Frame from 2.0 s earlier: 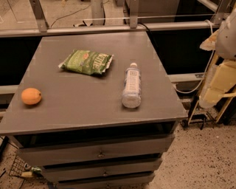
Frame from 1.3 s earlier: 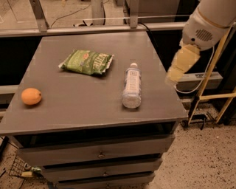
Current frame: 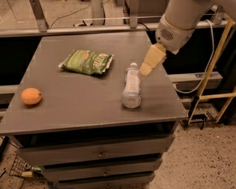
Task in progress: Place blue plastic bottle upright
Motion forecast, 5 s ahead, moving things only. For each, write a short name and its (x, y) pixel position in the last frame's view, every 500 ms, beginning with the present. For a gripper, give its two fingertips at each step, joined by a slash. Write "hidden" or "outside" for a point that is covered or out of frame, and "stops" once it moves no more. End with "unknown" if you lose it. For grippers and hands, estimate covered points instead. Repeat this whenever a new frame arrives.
clear plastic bottle with blue label: (132, 86) (132, 86) (132, 86) (132, 86) (134, 86) (136, 86) (139, 82) (138, 74) (137, 65) (136, 57) (135, 51)
robot gripper: (140, 78)/(170, 51) (124, 78)/(166, 60) (111, 81)/(157, 68) (108, 83)/(153, 72) (114, 88)/(150, 78) (123, 95)/(147, 85) (127, 89)/(146, 79) (126, 80)/(142, 70) (125, 72)/(137, 62) (124, 64)/(134, 54) (123, 58)/(135, 46)

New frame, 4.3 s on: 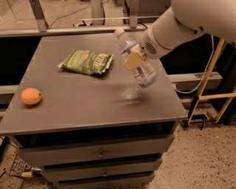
clear plastic bottle with blue label: (136, 59) (135, 53) (133, 52) (131, 54) (132, 61) (132, 60) (131, 61) (129, 58) (128, 60) (128, 62) (129, 63)
robot gripper: (125, 66)/(134, 56) (123, 60)/(134, 49) (121, 58)/(134, 47) (120, 61)/(133, 49) (120, 66)/(134, 54) (120, 66)/(135, 54) (119, 66)/(135, 54) (117, 63)/(134, 51) (116, 65)/(134, 52) (117, 66)/(135, 55) (117, 66)/(136, 55)

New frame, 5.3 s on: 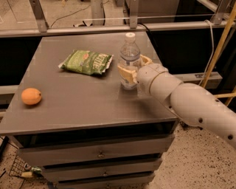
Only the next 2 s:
robot gripper: (118, 66)/(137, 55) (118, 66)/(137, 55) (118, 65)/(138, 55) (112, 72)/(144, 54) (110, 79)/(154, 50)

